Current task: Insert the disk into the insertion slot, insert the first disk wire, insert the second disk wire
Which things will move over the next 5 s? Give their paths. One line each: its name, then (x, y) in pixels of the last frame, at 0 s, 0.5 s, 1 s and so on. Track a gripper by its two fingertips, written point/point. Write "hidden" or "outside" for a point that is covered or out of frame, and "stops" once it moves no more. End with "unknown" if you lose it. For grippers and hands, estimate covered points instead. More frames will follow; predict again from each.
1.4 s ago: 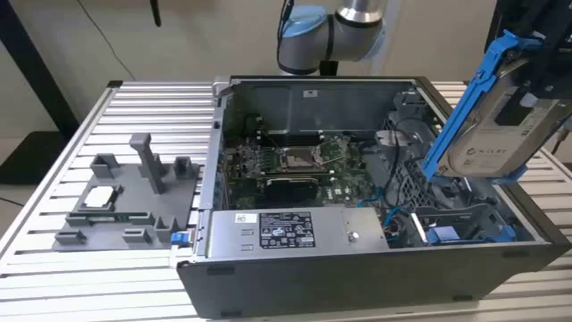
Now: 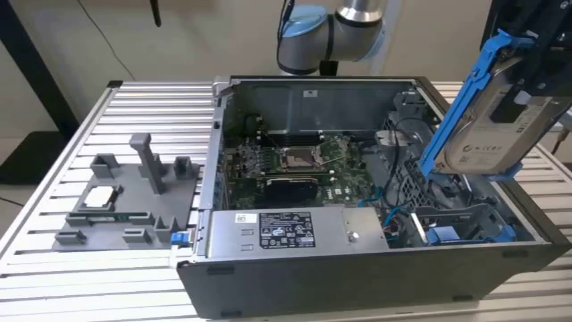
hard disk in blue caddy: (492, 111) (490, 115) (488, 120) (486, 124) (484, 129) (482, 135) (481, 142) (479, 149) (477, 157) (476, 164) (476, 170)
gripper: (487, 105)/(500, 118) (484, 111)/(497, 124) (482, 118)/(495, 131) (482, 119)/(494, 132) (480, 122)/(492, 135) (477, 127)/(489, 141) (475, 134)/(486, 147) (475, 140)/(487, 154) (476, 150)/(488, 164) (476, 156)/(488, 170) (477, 161)/(488, 175)

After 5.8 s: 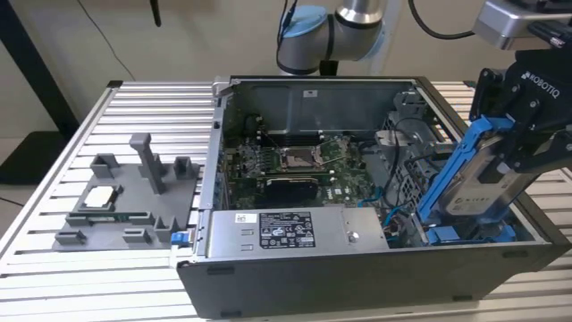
hard disk in blue caddy: (476, 175) (473, 181) (471, 187) (465, 198) (458, 212) (451, 225) (445, 238) stops
gripper: (476, 165)/(487, 179) (473, 169)/(484, 183) (470, 174)/(480, 189) (466, 179)/(476, 194) (463, 183)/(473, 198) (463, 185)/(472, 199) (462, 182)/(474, 200) (464, 178)/(477, 197) (461, 175)/(474, 195) (457, 169)/(470, 188) (450, 163)/(462, 182)

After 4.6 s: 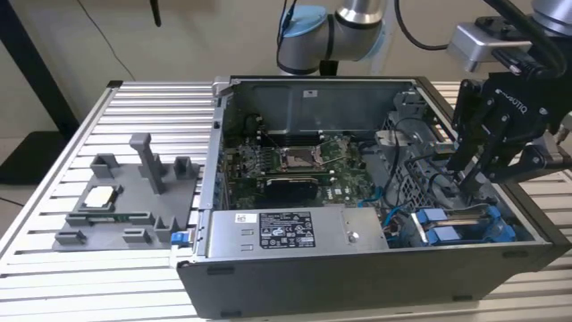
gripper: (455, 168)/(468, 187) (449, 162)/(461, 180) (446, 157)/(457, 175) (444, 153)/(455, 171) (442, 148)/(453, 166) (441, 145)/(451, 163) (441, 146)/(451, 164) (441, 146)/(451, 164) (440, 146)/(449, 164) (439, 149)/(446, 161) (440, 150)/(444, 159)

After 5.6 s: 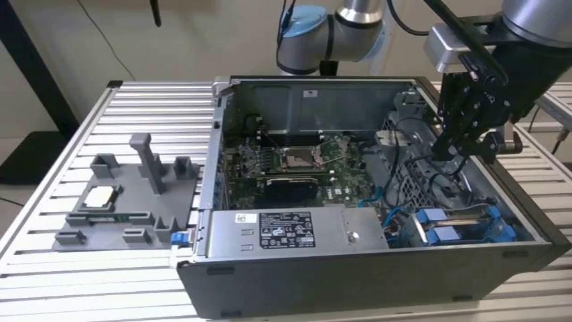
black disk wire: (426, 159) (428, 160) (430, 160) (432, 161) (434, 161) (435, 162) (436, 162) (438, 163) stops
gripper: (440, 151)/(443, 157) (443, 153)/(446, 158) (447, 155)/(450, 160) (450, 158)/(453, 164) (452, 161)/(456, 167) (454, 162)/(457, 168) (455, 164)/(458, 169) (459, 165)/(462, 171) (463, 167)/(467, 173) (467, 169)/(471, 174) (467, 172)/(471, 177)

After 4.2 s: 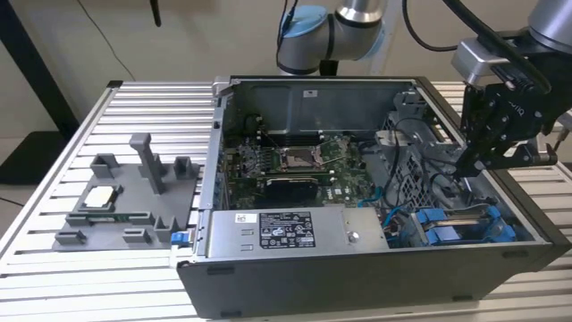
black disk wire: (441, 164) (441, 165) (442, 166) (442, 166) (443, 168) (444, 169) (445, 171) stops
gripper: (465, 168)/(469, 173) (468, 170)/(471, 176) (466, 173)/(469, 178) (467, 176)/(470, 182) (468, 180)/(472, 185) (471, 184)/(475, 189) (471, 185)/(475, 191) (473, 188)/(477, 193) (475, 191)/(479, 196) (476, 193)/(479, 199) (475, 195)/(479, 201)

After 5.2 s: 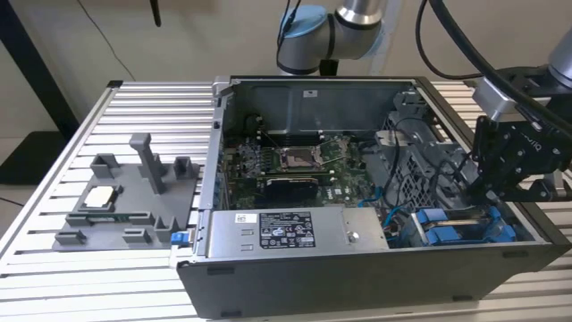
gripper: (475, 196)/(479, 202) (476, 198)/(479, 204) (475, 200)/(479, 206) (474, 202)/(478, 208) (474, 203)/(478, 209) (474, 204)/(477, 210) (471, 207)/(475, 213) (471, 203)/(478, 213) (477, 195)/(484, 206) (481, 188)/(488, 198) (486, 179)/(493, 189)

